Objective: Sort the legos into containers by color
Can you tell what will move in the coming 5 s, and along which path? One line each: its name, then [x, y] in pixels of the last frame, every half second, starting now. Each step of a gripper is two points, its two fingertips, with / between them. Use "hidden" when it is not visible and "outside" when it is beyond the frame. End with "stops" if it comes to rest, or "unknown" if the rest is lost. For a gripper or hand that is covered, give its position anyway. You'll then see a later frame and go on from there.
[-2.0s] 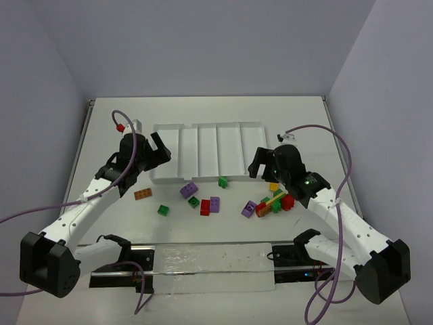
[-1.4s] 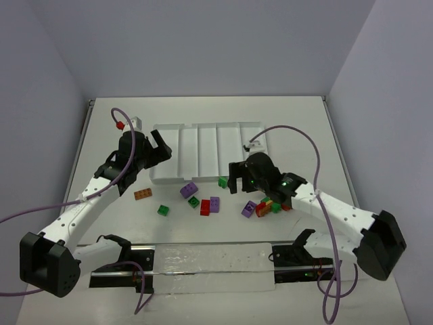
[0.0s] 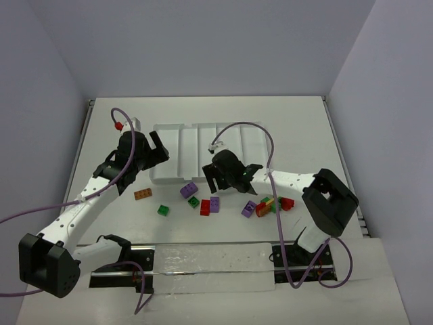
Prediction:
robot's left gripper: [146, 159]/[167, 151] [146, 159]/[167, 151] [146, 159]/[167, 151] [145, 159]/[165, 150] [144, 160]/[165, 151] [145, 161]/[165, 154] [145, 163]/[165, 156] [145, 164]/[165, 156] [144, 164]/[165, 156] [144, 168]/[165, 160] [144, 168]/[164, 160]
robot's right gripper: [210, 185]/[226, 177] [210, 186]/[224, 179] [218, 183]/[220, 182] [225, 153]/[228, 152] [247, 140]/[250, 140] [246, 133]/[249, 133] [242, 129]/[257, 132] [224, 145]/[241, 144] [211, 195]/[227, 188] [208, 198]/[225, 196] [211, 196]/[224, 195]

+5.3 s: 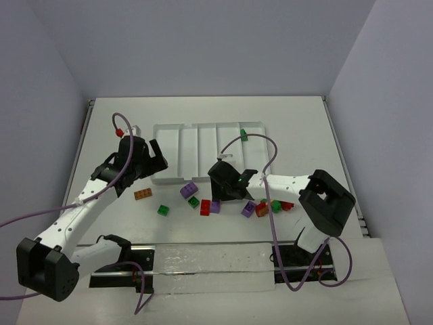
purple rectangular lego brick: [215, 205] [216, 206] hidden hidden hidden hidden hidden hidden [221, 142] stops
robot's right gripper: [215, 197]/[228, 195] [211, 201]/[229, 198] [213, 206]/[227, 203] [218, 203]/[225, 202] [214, 177]/[223, 175] [226, 142]/[234, 142] [219, 138]/[231, 138] [229, 152]/[243, 152] [234, 194]/[248, 193] [240, 205]/[254, 205] [239, 205]/[258, 206]

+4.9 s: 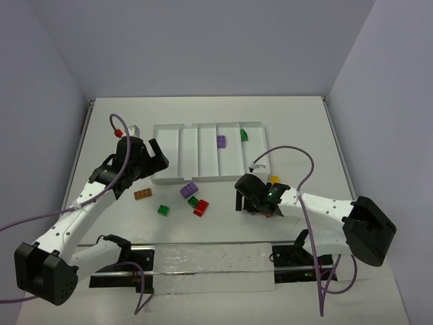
purple hollow lego brick: [252, 208] [241, 210] [229, 213] [228, 213] [226, 212] [226, 199] [231, 144] [226, 148] [223, 152] stops
robot's left gripper: [147, 170]/[167, 161] [147, 170]/[167, 161] [146, 169]/[167, 160] [146, 170]/[166, 161] [146, 170]/[166, 161] [146, 171]/[166, 162] [157, 173]/[177, 168] [172, 185]/[191, 184] [174, 184]/[193, 184] [187, 183]/[206, 185] [187, 184]/[207, 188]
robot's right gripper: [239, 205]/[258, 206] [224, 210]/[243, 207] [216, 207]/[237, 202] [218, 218]/[240, 213] [213, 212]/[228, 208] [220, 196]/[229, 194] [227, 139]/[235, 140] [218, 139]/[230, 139] [223, 140]/[240, 140] [233, 134]/[253, 135] [240, 133]/[260, 135]

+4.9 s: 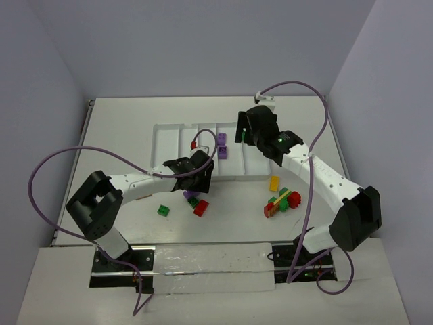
purple rounded lego brick: [191, 192] [191, 193] [189, 198] [185, 196] [205, 179] [224, 162] [232, 156] stops
robot's left gripper: [189, 185]/[206, 188] [186, 187]/[203, 190] [188, 189]/[197, 190] [184, 187]/[191, 188] [214, 133]/[222, 134] [225, 139]/[233, 140] [213, 142]/[235, 144] [156, 146]/[178, 137] [150, 148]/[172, 137] [151, 150]/[173, 139] [151, 152]/[174, 143]
robot's right gripper: [240, 133]/[260, 135] [241, 136]/[261, 137] [241, 136]/[261, 137] [241, 136]/[261, 138] [256, 136]/[277, 140] [286, 150]/[307, 158] [271, 157]/[291, 163] [212, 206]/[232, 198] [194, 218]/[213, 207] [201, 212]/[216, 206] [208, 213]/[224, 206]

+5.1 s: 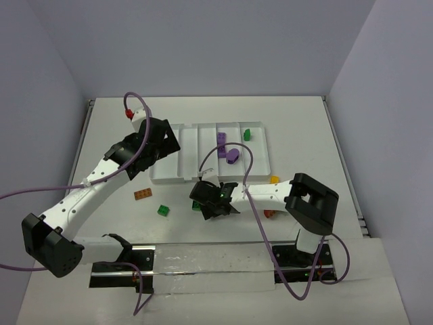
robot's left gripper: [151, 152]/[174, 143] [151, 155]/[173, 147] [146, 164]/[168, 153] [143, 165]/[165, 155] [140, 168]/[162, 158] [139, 169]/[161, 159] [139, 169]/[161, 159] [142, 169]/[164, 159] [143, 168]/[165, 158] stops
robot's right gripper: [208, 212]/[222, 206] [213, 208]/[221, 205] [216, 170]/[224, 168] [202, 150]/[211, 149] [203, 154]/[217, 151] [194, 185]/[215, 180] [187, 211]/[207, 204] [193, 207]/[206, 203] [202, 200]/[211, 198] [232, 173]/[241, 171] [253, 154]/[262, 155]

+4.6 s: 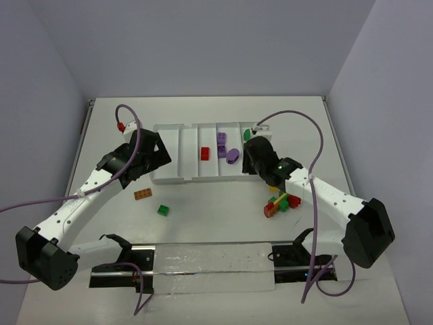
green square lego brick: [163, 211] [163, 211] [163, 211] [163, 211] [164, 212] [166, 213] [168, 213] hidden hidden [224, 198] [224, 198]
robot's left gripper: [143, 166]/[165, 157] [143, 166]/[165, 156] [142, 166]/[164, 156] [148, 187]/[169, 178] [159, 205]/[178, 199] [161, 213]/[177, 208] [168, 212]/[175, 210] [198, 198]/[205, 197] [219, 197]/[226, 196] [213, 195]/[230, 194] [149, 191]/[169, 180]
robot's right gripper: [244, 164]/[253, 164] [253, 151]/[262, 151] [246, 144]/[264, 145] [238, 142]/[259, 143] [242, 148]/[263, 148] [242, 152]/[263, 152] [239, 153]/[260, 154] [250, 158]/[272, 159] [256, 163]/[278, 165] [255, 164]/[277, 166] [226, 193]/[246, 190]

